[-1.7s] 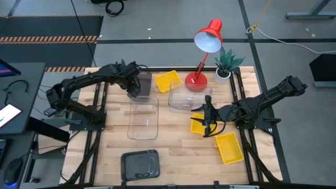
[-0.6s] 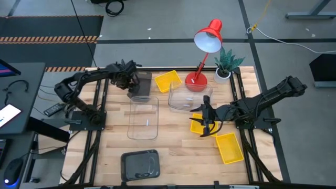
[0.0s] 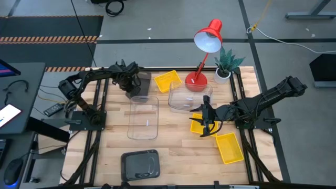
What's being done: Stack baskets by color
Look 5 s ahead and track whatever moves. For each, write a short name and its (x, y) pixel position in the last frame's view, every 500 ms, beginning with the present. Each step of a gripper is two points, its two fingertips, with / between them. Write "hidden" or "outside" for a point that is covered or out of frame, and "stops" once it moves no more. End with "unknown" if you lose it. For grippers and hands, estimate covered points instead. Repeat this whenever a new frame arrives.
smoky translucent basket: (139, 87) (141, 83) (146, 86) (153, 93) (168, 117) (178, 136) (183, 149) (184, 155) stops
clear plastic basket: (143, 118) (142, 126) (142, 129) stops
robot's left gripper: (129, 91)/(130, 91) (131, 86)/(131, 86) (132, 75)/(132, 75) (144, 92)/(144, 92) (160, 114)/(160, 114) (165, 134)/(165, 134) (171, 144)/(171, 144) (172, 150)/(173, 150) (172, 148)/(174, 150) (174, 147)/(176, 152) (173, 151)/(173, 156)
robot's right gripper: (189, 118)/(189, 112) (189, 118)/(189, 112) (188, 115)/(188, 109) (182, 116)/(183, 110) (197, 120)/(198, 113) (212, 127)/(211, 120) (214, 136)/(212, 128) (216, 139)/(213, 131) (213, 143)/(210, 136) (205, 155)/(203, 148) (204, 167)/(202, 160)

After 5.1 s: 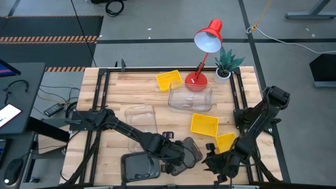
smoky translucent basket: (182, 156) (181, 153) (177, 144) (176, 144) (176, 144) (181, 143) (187, 141) (192, 140) stops
yellow basket: (204, 125) (204, 125) (204, 125) (204, 125) (204, 125) (207, 124) (210, 124) (213, 123) stops
robot's left gripper: (173, 151)/(173, 156) (171, 154)/(171, 159) (174, 156)/(174, 160) (170, 156)/(168, 162) (172, 157)/(170, 165) (176, 159)/(176, 160) (193, 157)/(193, 158) (192, 147)/(193, 153) (189, 121)/(190, 128) (187, 119)/(189, 127) (187, 122)/(187, 122)
robot's right gripper: (204, 170)/(202, 163) (199, 159)/(198, 154) (193, 146)/(193, 141) (196, 154)/(195, 149) (197, 157)/(197, 151) (199, 159)/(199, 154) (206, 159)/(205, 153) (207, 160)/(205, 154) (208, 159)/(207, 153) stops

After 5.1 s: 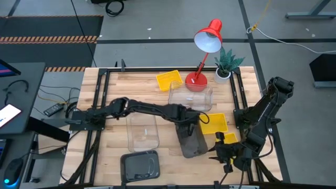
smoky translucent basket: (191, 139) (185, 143) (178, 154) (160, 165) (155, 170) (138, 162) (133, 165) (135, 165) (142, 162) stops
robot's left gripper: (185, 122)/(185, 122) (176, 126)/(176, 126) (161, 141)/(161, 141) (142, 159)/(142, 159) (135, 165)/(135, 165) (119, 156)/(119, 156) (113, 160)/(114, 160) (118, 162)/(118, 162) (123, 159)/(123, 159) (123, 160)/(131, 161) (127, 167)/(136, 169)
robot's right gripper: (209, 158)/(208, 152) (209, 156)/(208, 150) (211, 160)/(210, 154) (215, 164)/(213, 158) (216, 165)/(214, 159) (213, 162)/(211, 156) (203, 164)/(201, 158) (193, 166)/(191, 160) (192, 168)/(190, 163) stops

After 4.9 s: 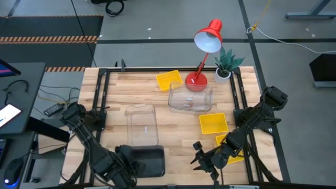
robot's left gripper: (128, 166)/(137, 168) (133, 174)/(138, 176) (140, 170)/(144, 174) (158, 151)/(160, 156) (168, 142)/(167, 147) (155, 123)/(153, 127) (158, 107)/(157, 110) (159, 88)/(159, 91) (157, 84)/(157, 88) (161, 81)/(161, 89) (164, 83)/(165, 90)
robot's right gripper: (193, 169)/(190, 164) (193, 169)/(190, 164) (192, 170)/(190, 165) (186, 156)/(184, 150) (185, 143)/(184, 137) (187, 137)/(188, 132) (183, 130)/(185, 126) (181, 127)/(183, 122) (181, 127)/(183, 123) (181, 133)/(182, 128) (181, 135)/(183, 130)

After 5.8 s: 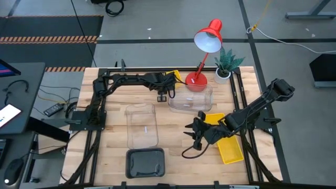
yellow basket: (170, 81) (166, 74) (165, 72) (173, 87) (181, 102) (180, 105) (181, 106) (184, 107) (196, 114) (208, 119) (213, 123)
robot's left gripper: (165, 87)/(165, 90) (161, 86)/(161, 87) (160, 79)/(160, 80) (167, 95)/(167, 96) (170, 106)/(170, 106) (170, 109)/(170, 109) (171, 109)/(171, 110) (173, 109)/(172, 112) (174, 122)/(171, 127) (168, 134)/(166, 137) (165, 132)/(163, 135)
robot's right gripper: (184, 132)/(185, 127) (186, 129)/(187, 124) (188, 122)/(189, 117) (192, 104)/(194, 100) (191, 99)/(194, 94) (188, 100)/(190, 95) (188, 102)/(190, 99) (190, 101)/(190, 101) (201, 104)/(201, 104) (212, 114)/(212, 114) (218, 114)/(218, 114)

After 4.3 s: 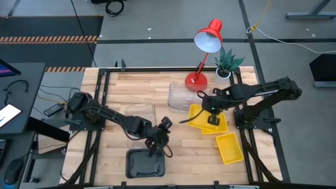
yellow basket: (204, 118) (214, 121) (212, 125) (204, 129) (197, 132) stops
yellow basket: (213, 123) (213, 123) (212, 126) (204, 130) (197, 133) stops
yellow basket: (229, 148) (229, 148) (229, 148) (228, 150) (227, 152) (227, 152) (227, 152) (227, 153) (227, 154) (218, 146) (205, 131)
robot's left gripper: (170, 132)/(167, 135) (168, 134)/(166, 136) (160, 131)/(159, 133) (153, 128)/(152, 131) (152, 128)/(152, 130) (152, 128)/(151, 130) (151, 128)/(150, 130) (151, 128)/(150, 130) (151, 127)/(150, 129) (148, 130)/(148, 132) (143, 128)/(143, 130)
robot's right gripper: (207, 110)/(207, 110) (217, 114)/(217, 114) (214, 116)/(214, 116) (202, 127)/(202, 127) (196, 129)/(195, 123) (203, 130)/(203, 123) (220, 139)/(222, 133) (226, 142)/(230, 137) (225, 141)/(227, 139) (218, 143)/(218, 142) (201, 121)/(201, 121)

